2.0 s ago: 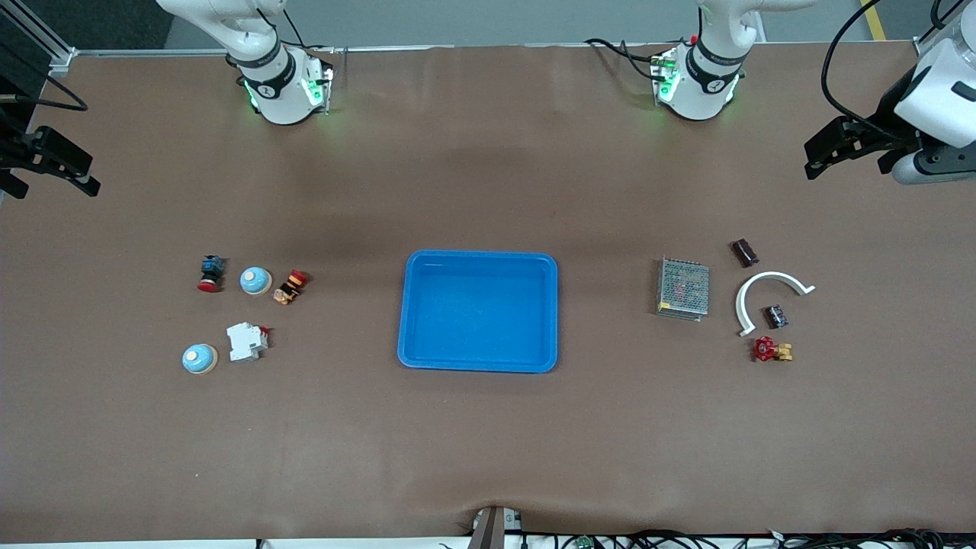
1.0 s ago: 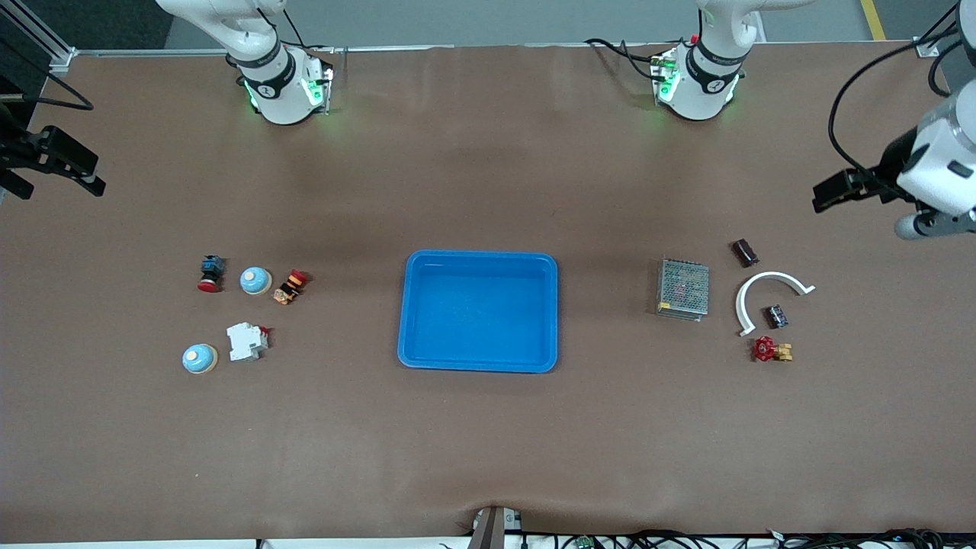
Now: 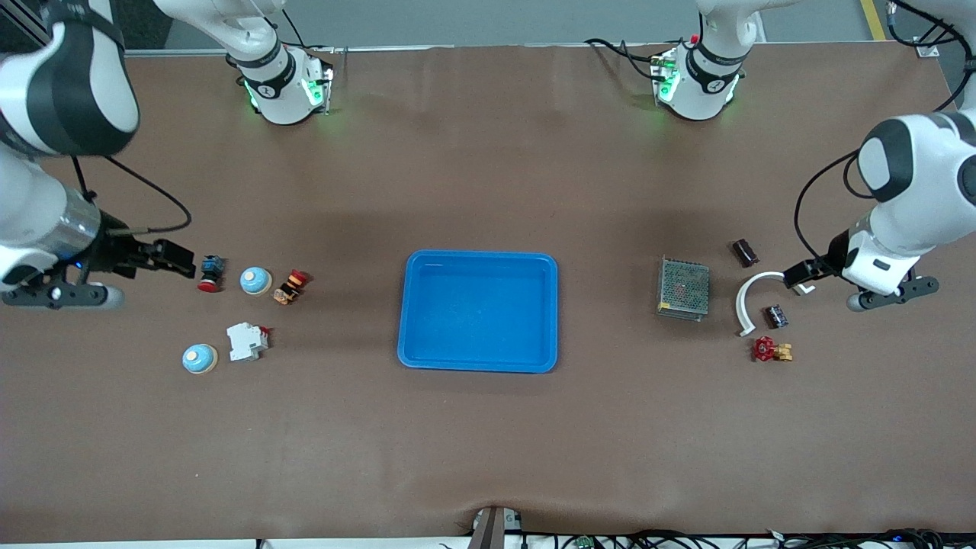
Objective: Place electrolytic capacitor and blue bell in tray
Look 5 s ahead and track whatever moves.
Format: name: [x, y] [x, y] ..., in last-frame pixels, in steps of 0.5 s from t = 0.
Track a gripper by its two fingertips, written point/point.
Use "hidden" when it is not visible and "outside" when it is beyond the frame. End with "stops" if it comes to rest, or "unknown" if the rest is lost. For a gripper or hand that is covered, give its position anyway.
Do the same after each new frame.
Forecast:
black capacitor with grey stripe: [776, 316] [776, 316] [776, 316] [779, 318] [785, 324] [778, 329] [705, 323] [608, 303] [540, 287] hidden hidden
robot's left gripper: [789, 284]/[832, 272] [774, 316]/[808, 305] [769, 317]/[796, 307] [768, 316]/[785, 310] [772, 317]/[785, 313] [778, 330]/[792, 326] [693, 326]/[705, 320] [600, 305]/[612, 297] [543, 285]/[554, 276] [514, 286]/[524, 277] [519, 295]/[528, 285]
robot's right gripper: [137, 273]/[191, 272] [149, 322]/[198, 310] [150, 355]/[190, 329] [161, 372]/[194, 338] [170, 373]/[200, 339] [175, 371]/[204, 338] [180, 371]/[209, 338] [188, 372]/[216, 340] [193, 374]/[217, 347] [192, 373]/[213, 350] [174, 374]/[196, 349]

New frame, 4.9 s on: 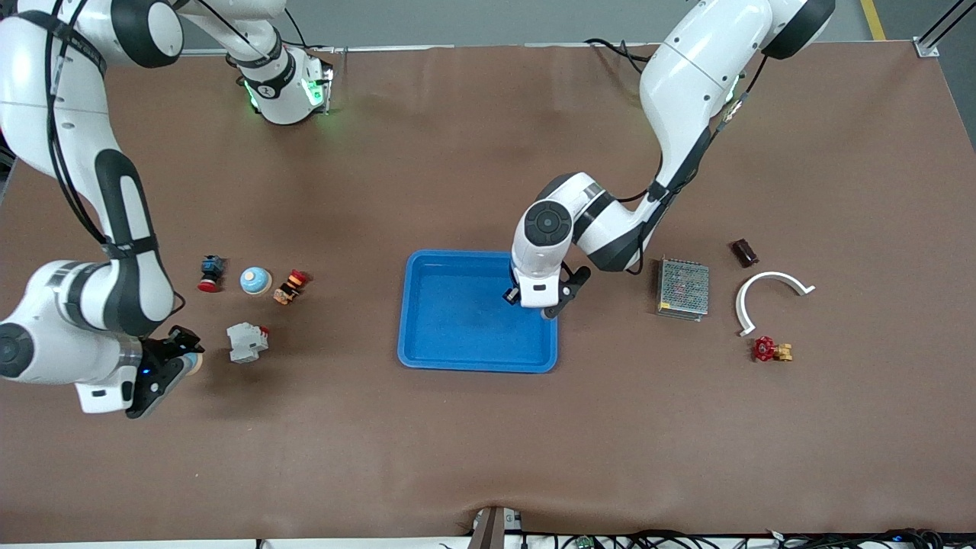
light blue bell: [186, 360] [232, 350] [345, 317] [411, 304] [436, 295] [443, 292] stops
dark brown capacitor: [744, 252] [744, 252] [744, 252] hidden [744, 252] [744, 252] [744, 252] [744, 252] [743, 258] [731, 285] [679, 313]
robot's left gripper: [519, 295]/[528, 284] [515, 308]/[532, 288] [566, 328]/[599, 298] [665, 301]/[709, 276] [762, 274]/[812, 258] [760, 272]/[799, 255] [744, 261]/[778, 245] [737, 256]/[756, 247] [736, 264]/[746, 260] [745, 294]/[757, 289] [676, 321]/[688, 313]
robot's right gripper: [177, 375]/[199, 350] [221, 360]/[253, 343] [332, 319]/[367, 313] [405, 301]/[437, 299] [418, 294]/[448, 292] [430, 291]/[458, 288] [430, 294]/[458, 291] [431, 294]/[459, 292] [427, 294]/[464, 291] [399, 291]/[441, 284] [297, 309]/[340, 291]

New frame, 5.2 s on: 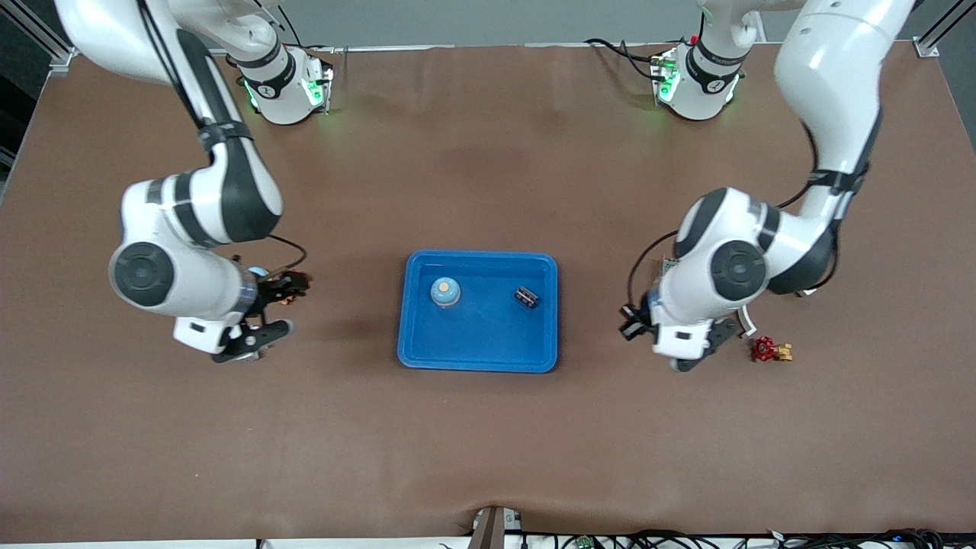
dark brown capacitor: [633, 323] [563, 327] [525, 331] [528, 338] stops
robot's left gripper: [628, 326]/[639, 318] [560, 327]/[570, 317] [523, 332]/[529, 321] [530, 343]/[536, 333] [526, 352]/[535, 335] [542, 365]/[569, 333] [632, 345]/[678, 322] [760, 316]/[819, 301] [802, 256]/[870, 246] [843, 195]/[914, 192] [839, 183]/[910, 180]
robot's right gripper: [255, 311]/[299, 291] [206, 298]/[251, 278] [185, 291]/[226, 268] [203, 292]/[241, 270] [218, 296]/[254, 275] [227, 295]/[261, 274] [232, 295]/[266, 273] [235, 294]/[268, 273] [236, 292]/[269, 271] stops

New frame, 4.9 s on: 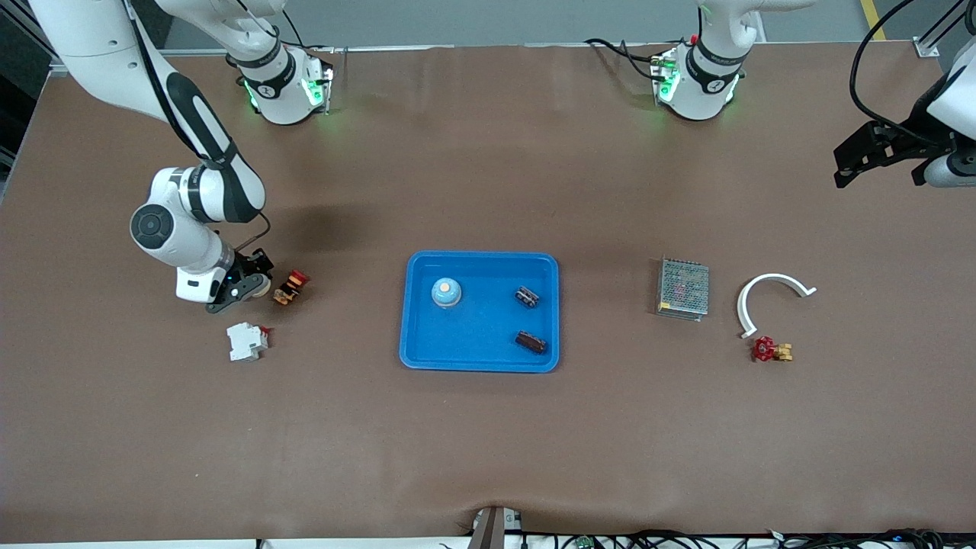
light blue bell: [255, 281] [231, 293] [292, 300] [373, 317] [410, 326] [436, 331] stops
robot's right gripper: [244, 291]/[266, 276] [222, 301]/[247, 284] [263, 304]/[297, 294] [361, 317]/[392, 315] [407, 323]/[436, 325] [425, 329]/[452, 331] [428, 327]/[454, 329] [421, 327]/[460, 329] [403, 309]/[447, 306] [293, 253]/[346, 244] [137, 221]/[193, 212]

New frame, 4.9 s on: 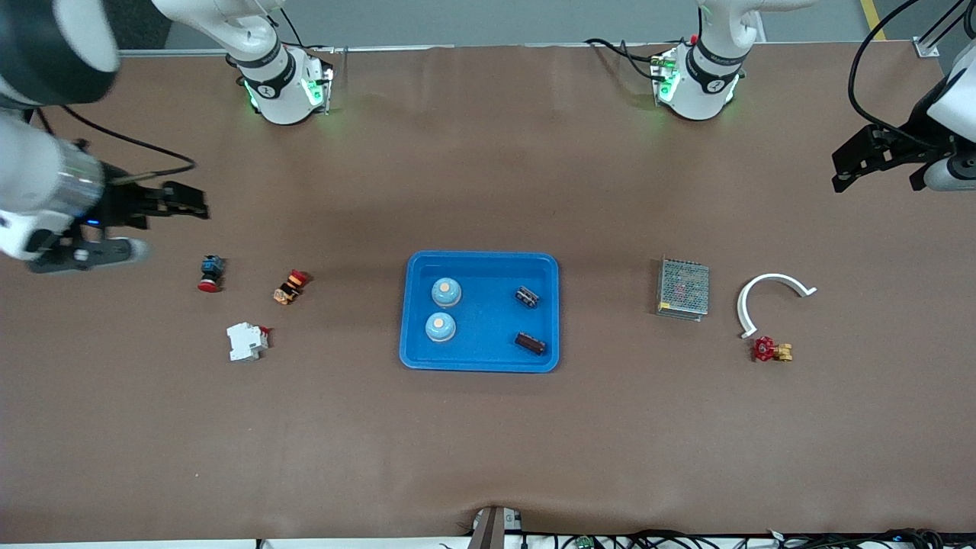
robot's right gripper: [155, 223]/[211, 213] [107, 221]/[163, 216] [73, 234]/[133, 231] [53, 244]/[114, 242] [47, 254]/[110, 253] stops

